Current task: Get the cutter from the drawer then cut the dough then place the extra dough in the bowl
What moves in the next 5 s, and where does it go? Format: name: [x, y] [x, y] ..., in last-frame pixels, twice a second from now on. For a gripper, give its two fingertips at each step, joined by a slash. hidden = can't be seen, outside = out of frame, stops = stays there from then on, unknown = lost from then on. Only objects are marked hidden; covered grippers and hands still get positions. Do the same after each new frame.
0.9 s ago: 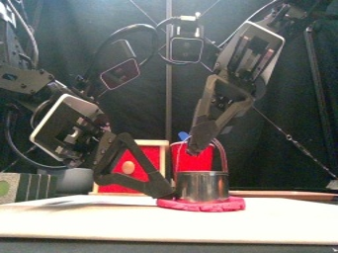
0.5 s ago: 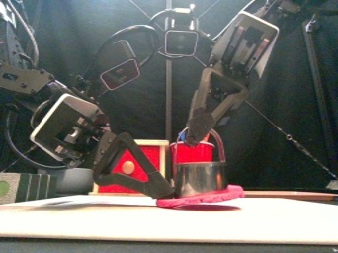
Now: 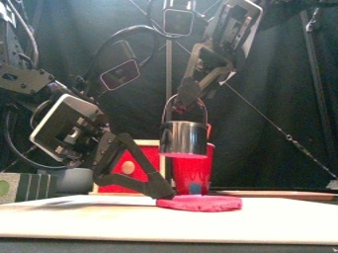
metal round cutter: [184, 132] [228, 126] [251, 158] [264, 178] [262, 181] stops
pink dough: [200, 203] [194, 203] [175, 202] [164, 201] stops
robot's left gripper: [145, 181]/[142, 182] [140, 180]/[138, 180] [126, 168]/[123, 166] [130, 161]/[128, 159] [133, 162]/[132, 159] [134, 169]/[132, 162] [133, 184]/[134, 178] [132, 193]/[131, 189] [127, 198]/[124, 196] stops
robot's right gripper: [183, 93]/[179, 105] [220, 91]/[214, 102] [255, 125]/[248, 134] [253, 137]/[244, 148] [235, 121]/[226, 136] [202, 118]/[198, 133] [199, 123]/[196, 137] stops

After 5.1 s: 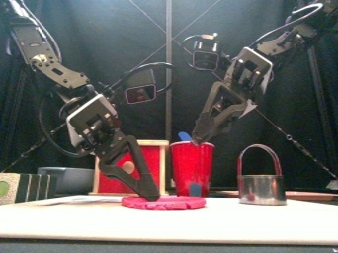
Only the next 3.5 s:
pink dough: [164, 202] [158, 174] [148, 110] [110, 108] [80, 129] [72, 156] hidden hidden
robot's left gripper: [127, 198]/[124, 196] [141, 134]/[138, 127] [136, 91]/[134, 83] [106, 90]/[107, 85] [81, 111]/[83, 106] [76, 135]/[79, 130] [75, 135]/[82, 128] [88, 114]/[88, 104]
robot's right gripper: [199, 123]/[196, 137] [202, 126]/[199, 140] [204, 130]/[201, 143] [204, 134]/[202, 146] [204, 133]/[201, 146] [201, 139]/[199, 151] [197, 137]/[196, 149] [183, 116]/[181, 128]

